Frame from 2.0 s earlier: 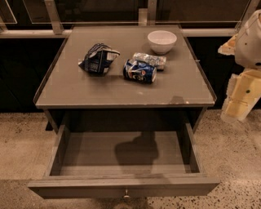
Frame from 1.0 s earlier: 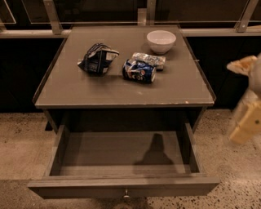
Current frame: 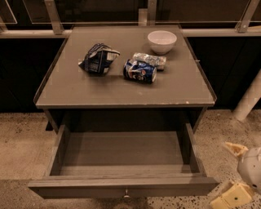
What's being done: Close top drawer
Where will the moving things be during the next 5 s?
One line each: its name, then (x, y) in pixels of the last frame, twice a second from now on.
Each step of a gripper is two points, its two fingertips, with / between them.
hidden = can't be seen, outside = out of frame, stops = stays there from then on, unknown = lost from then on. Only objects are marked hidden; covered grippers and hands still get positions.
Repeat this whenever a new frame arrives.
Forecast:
gray wooden drawer: (124, 156) (124, 156) (124, 156) (124, 156) (124, 156) (124, 155) (124, 153) (125, 150) (125, 146) (125, 142) (125, 137)
robot gripper with yellow fingers: (224, 145)/(209, 206) (214, 155)/(202, 192) (209, 165)/(204, 180) (208, 174)/(207, 178) (210, 185)/(210, 188) (208, 187)/(208, 190) (199, 187)/(199, 189) (195, 182)/(195, 185) (191, 178)/(191, 181) (187, 173)/(187, 176) (183, 167)/(183, 170)

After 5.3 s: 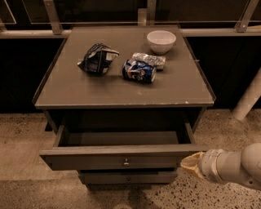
gray wooden drawer: (124, 134) (125, 130) (125, 130) (125, 126) (124, 122) (124, 119) (124, 117) stops
robot gripper with yellow fingers: (181, 163)/(181, 165) (177, 155)/(177, 157) (178, 155)/(178, 157) (178, 150)/(178, 152) (178, 145)/(178, 147) (176, 139)/(176, 142) (175, 136)/(175, 138) (175, 134)/(175, 137) (177, 134)/(177, 136) (180, 138)/(180, 140) (182, 146)/(182, 148)

